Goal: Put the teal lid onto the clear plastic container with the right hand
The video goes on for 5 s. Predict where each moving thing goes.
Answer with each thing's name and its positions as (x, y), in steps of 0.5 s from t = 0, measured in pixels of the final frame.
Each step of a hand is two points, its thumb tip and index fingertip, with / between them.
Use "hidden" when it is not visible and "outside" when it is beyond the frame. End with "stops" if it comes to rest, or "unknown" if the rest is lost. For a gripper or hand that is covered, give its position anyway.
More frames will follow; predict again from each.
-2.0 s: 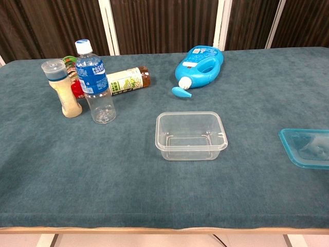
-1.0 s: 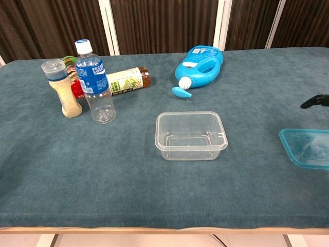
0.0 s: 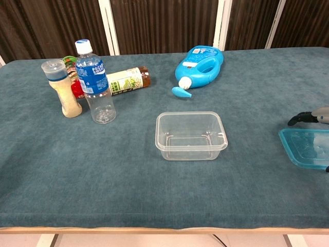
teal plastic lid: (320, 149) (320, 149) (320, 149) (319, 147) (315, 142) (309, 129) (271, 95) (214, 110) (204, 113) (201, 115) (198, 118)
right robot hand: (326, 170)/(288, 125) (328, 171)/(293, 124) (328, 171)/(294, 127) (328, 169)/(295, 126) (324, 163)/(293, 120) (317, 150)/(288, 107) (277, 118)/(253, 68) (220, 135)/(196, 83) (209, 137)/(188, 87) (204, 139)/(186, 91) (200, 142)/(185, 93)

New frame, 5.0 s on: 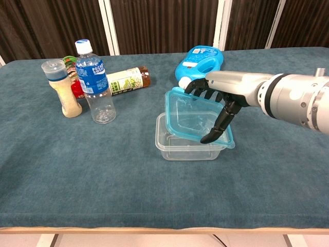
teal plastic lid: (198, 118) (199, 120) (196, 121) (198, 122) (199, 123) (197, 126) (196, 128) (193, 130) (194, 131) (196, 130) (198, 129)
right robot hand: (200, 142)/(185, 93) (200, 144)/(185, 95) (196, 145)/(181, 98) (199, 146)/(183, 98) (199, 147)/(184, 99) (198, 149)/(183, 102) (195, 151)/(182, 104) (192, 153)/(179, 108) (194, 154)/(180, 109) (197, 153)/(182, 108) (202, 152)/(184, 107)

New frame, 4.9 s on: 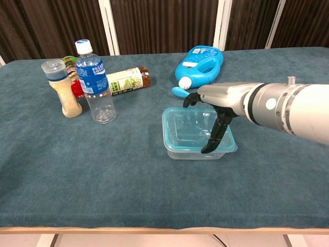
right robot hand: (201, 152)/(184, 107) (205, 155)/(184, 106) (199, 136)/(175, 96) (199, 141)/(181, 110) (201, 139)/(186, 111) (200, 140)/(185, 112) (198, 143)/(183, 114) (197, 146)/(182, 117) (195, 148)/(181, 119) (193, 146)/(179, 116) (185, 137)/(170, 107)

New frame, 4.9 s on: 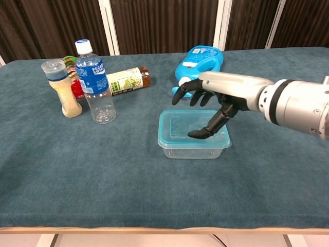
right robot hand: (188, 134)/(173, 104) (177, 148)/(161, 118) (178, 154)/(162, 126) (177, 158)/(162, 131) (177, 158)/(162, 131) (177, 149)/(161, 120) (169, 170)/(152, 140) (170, 173)/(152, 143) (171, 173)/(153, 143) (172, 174)/(153, 144) (179, 157)/(161, 129)

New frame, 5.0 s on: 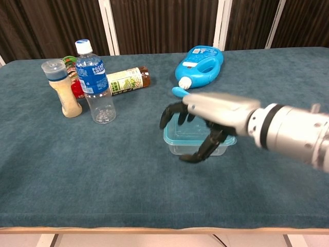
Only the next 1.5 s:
robot's right hand: (175, 134) (248, 91) outside unknown

